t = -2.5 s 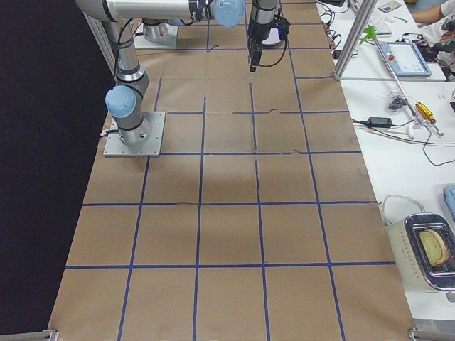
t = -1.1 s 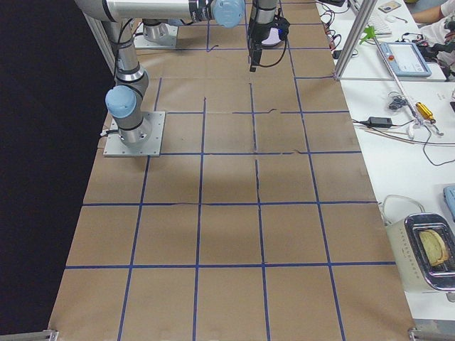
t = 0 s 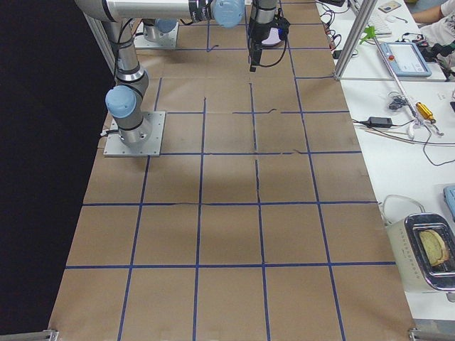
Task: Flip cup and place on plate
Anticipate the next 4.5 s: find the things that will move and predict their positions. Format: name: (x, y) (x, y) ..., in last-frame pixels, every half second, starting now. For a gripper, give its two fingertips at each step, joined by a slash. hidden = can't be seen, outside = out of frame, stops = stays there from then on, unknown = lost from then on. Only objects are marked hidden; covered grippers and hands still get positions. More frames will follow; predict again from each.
right gripper: outside outside (265, 31)/(277, 31) (265, 32)/(277, 32) (263, 32)/(278, 32) (262, 27)/(277, 27) (261, 19)/(276, 19) outside outside outside

